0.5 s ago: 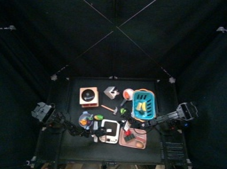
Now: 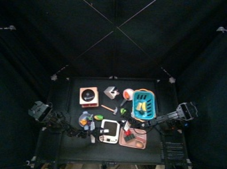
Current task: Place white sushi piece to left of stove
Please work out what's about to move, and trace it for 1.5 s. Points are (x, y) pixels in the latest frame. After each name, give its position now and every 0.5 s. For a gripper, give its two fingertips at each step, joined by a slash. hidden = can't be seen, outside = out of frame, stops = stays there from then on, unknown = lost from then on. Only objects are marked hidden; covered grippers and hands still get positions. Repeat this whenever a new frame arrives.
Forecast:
white sushi piece: (106, 131) (99, 133) (94, 135) (94, 135)
left gripper: (108, 129)/(107, 133) (100, 131)/(101, 135) (94, 132)/(95, 137) (92, 130)/(95, 139)

